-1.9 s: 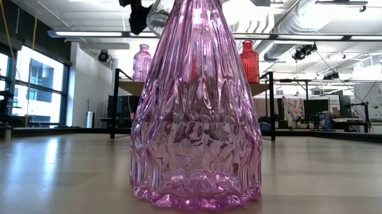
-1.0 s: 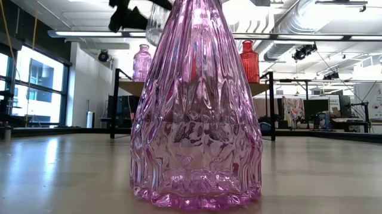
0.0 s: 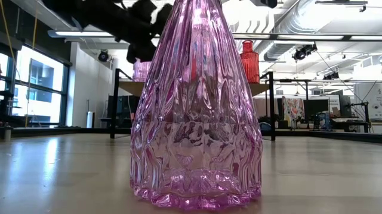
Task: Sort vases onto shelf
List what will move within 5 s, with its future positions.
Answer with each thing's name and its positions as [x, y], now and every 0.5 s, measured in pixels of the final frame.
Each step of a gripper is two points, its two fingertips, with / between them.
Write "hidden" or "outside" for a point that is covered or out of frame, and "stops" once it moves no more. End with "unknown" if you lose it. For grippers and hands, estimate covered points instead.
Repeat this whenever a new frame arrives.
robot's left gripper: [173, 56]/[186, 47] [172, 62]/[184, 55] [171, 64]/[184, 58] [171, 66]/[183, 60] stops
robot's right gripper: outside outside outside [287, 5]/[284, 14] [283, 32]/[281, 40] [285, 44]/[282, 52] [284, 54]/[282, 62] [287, 72]/[285, 80] stops

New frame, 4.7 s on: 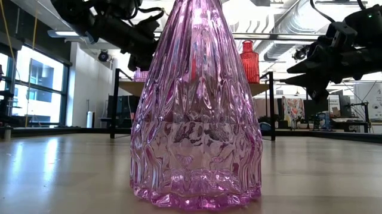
robot's left gripper: [170, 68]/[182, 62] [170, 69]/[183, 62] [170, 69]/[183, 62] [169, 70]/[182, 63] [168, 70]/[182, 64] [167, 74]/[182, 67] [168, 70]/[183, 62] [166, 65]/[181, 57] [168, 59]/[183, 50] [164, 34]/[177, 22] [164, 16]/outside

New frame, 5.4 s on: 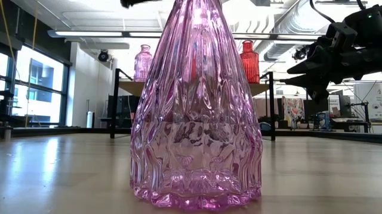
tapered pink glass vase: [196, 100] [196, 100] [196, 100] [196, 100] [196, 100] [196, 100] [196, 100] [196, 100] [197, 99] [199, 97] [193, 83]

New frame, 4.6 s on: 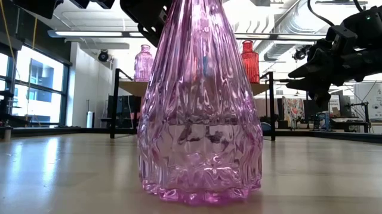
tapered pink glass vase: [199, 97] [191, 80] [182, 63] [174, 46] [153, 31] [145, 30] [140, 34] [140, 43] [138, 45] [137, 46] [138, 56]
robot's left gripper: outside outside outside outside outside outside [145, 4]/outside [143, 19]/[146, 12] [141, 18]/[144, 12] [137, 22]/[140, 16] [140, 31]/[144, 25]

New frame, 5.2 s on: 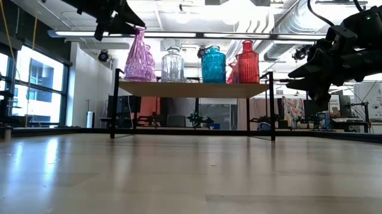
robot's left gripper: [140, 31]/[144, 25] [142, 33]/[146, 28] [141, 34]/[146, 29] [143, 36]/[148, 30] [143, 36]/[148, 30] [142, 37]/[147, 32] [142, 37]/[147, 32] [142, 38]/[147, 33] [142, 39]/[148, 33] [142, 37]/[148, 31] [143, 32]/[149, 25]

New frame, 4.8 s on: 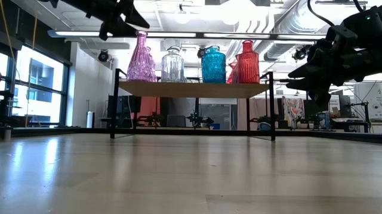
robot's left gripper: [143, 33]/[149, 27] [144, 16]/[150, 10] [130, 21]/[133, 14] [133, 46]/[136, 44] [137, 59]/[140, 58] [138, 61]/[142, 59] [143, 56]/[147, 52] [150, 32]/[154, 25] [106, 7]/outside [106, 30]/[102, 19] [108, 50]/[104, 41]

